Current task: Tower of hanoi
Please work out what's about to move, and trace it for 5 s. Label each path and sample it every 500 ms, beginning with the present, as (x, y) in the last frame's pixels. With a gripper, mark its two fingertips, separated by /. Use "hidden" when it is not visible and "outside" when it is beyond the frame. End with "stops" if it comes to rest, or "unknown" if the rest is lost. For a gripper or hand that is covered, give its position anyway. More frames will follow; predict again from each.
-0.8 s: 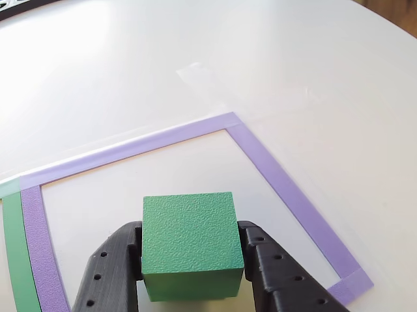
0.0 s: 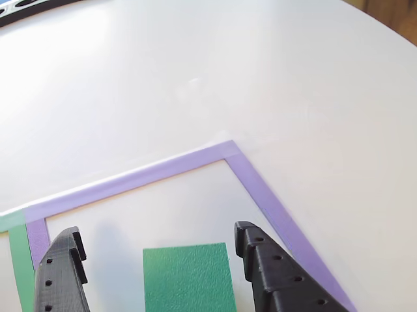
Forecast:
green cube: (190, 287) (217, 297) (292, 182) (362, 166) (399, 213) (416, 247) hidden hidden hidden hidden hidden
blue cube: hidden hidden (38, 172) (102, 123) (105, 151) (98, 193) (111, 211) (128, 213) (141, 225) (155, 237) (171, 244)
black gripper: (74, 228)/(239, 223) (200, 226)/(239, 223) (207, 226)/(239, 223) (207, 226)/(239, 223) (95, 236)/(239, 223) (8, 244)/(239, 223) (3, 245)/(239, 223) (4, 245)/(239, 223) (5, 244)/(239, 223) (7, 244)/(239, 223) (26, 239)/(239, 223)

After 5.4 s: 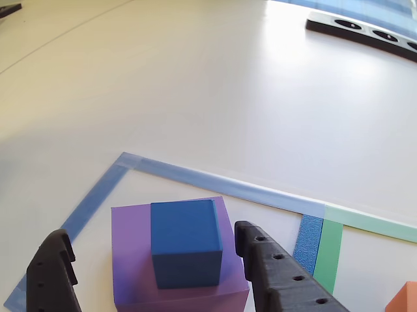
green cube: hidden hidden hidden hidden hidden (369, 263) (283, 192) (208, 155) (187, 248) (166, 274) (176, 276)
blue cube: (186, 244) (198, 244) (205, 243) stops
black gripper: (62, 230)/(239, 223) (125, 224)/(239, 223) (163, 223)/(241, 223) (166, 223)/(241, 223) stops

